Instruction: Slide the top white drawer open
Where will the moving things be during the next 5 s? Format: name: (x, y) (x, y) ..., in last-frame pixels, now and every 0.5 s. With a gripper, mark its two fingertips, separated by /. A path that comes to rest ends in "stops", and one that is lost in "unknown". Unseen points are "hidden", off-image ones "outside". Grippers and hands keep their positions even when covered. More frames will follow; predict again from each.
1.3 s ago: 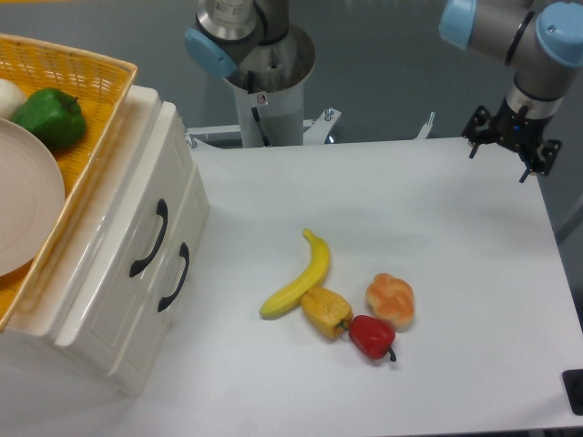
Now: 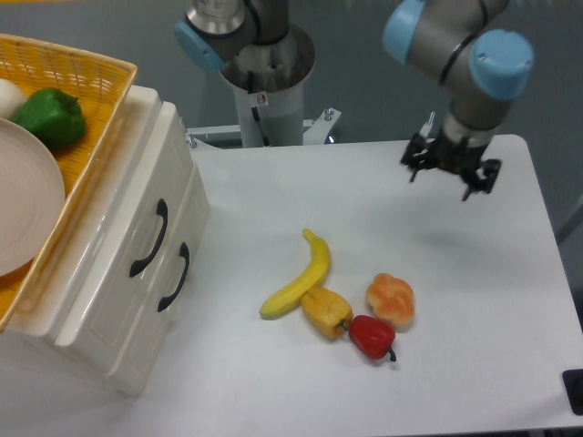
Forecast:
top white drawer: (73, 224) (73, 224) (73, 224) (73, 224) (73, 224) (73, 224) (73, 224) (73, 224) (81, 226) (97, 229) (117, 232)
gripper: (459, 196)/(412, 180) (380, 234)/(332, 216) (300, 253)/(251, 230) (246, 256)/(196, 231) (217, 256)/(166, 232) (202, 257)/(150, 232) (201, 259)/(150, 235) (198, 261)/(147, 237) (210, 262)/(160, 239) (222, 262)/(171, 240) (245, 264)/(194, 244)

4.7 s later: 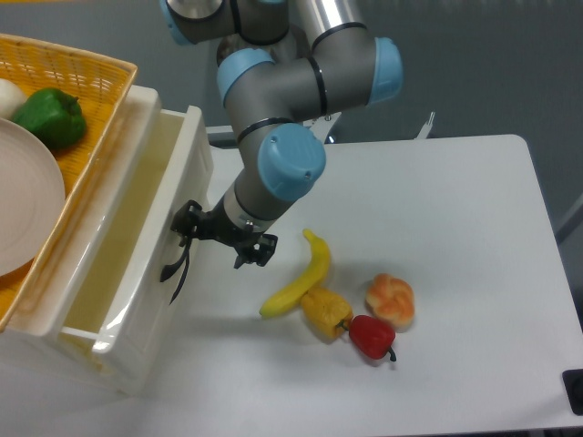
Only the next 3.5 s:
top white drawer: (102, 229) (124, 234) (145, 238) (162, 241) (166, 242) (170, 243) stops
gripper: (229, 263)/(178, 241) (254, 265)/(202, 246) (277, 268)/(226, 251) (293, 269)/(241, 254) (310, 269)/(260, 256) (323, 268)/(273, 255) (418, 271)/(364, 260) (469, 273)/(419, 256)

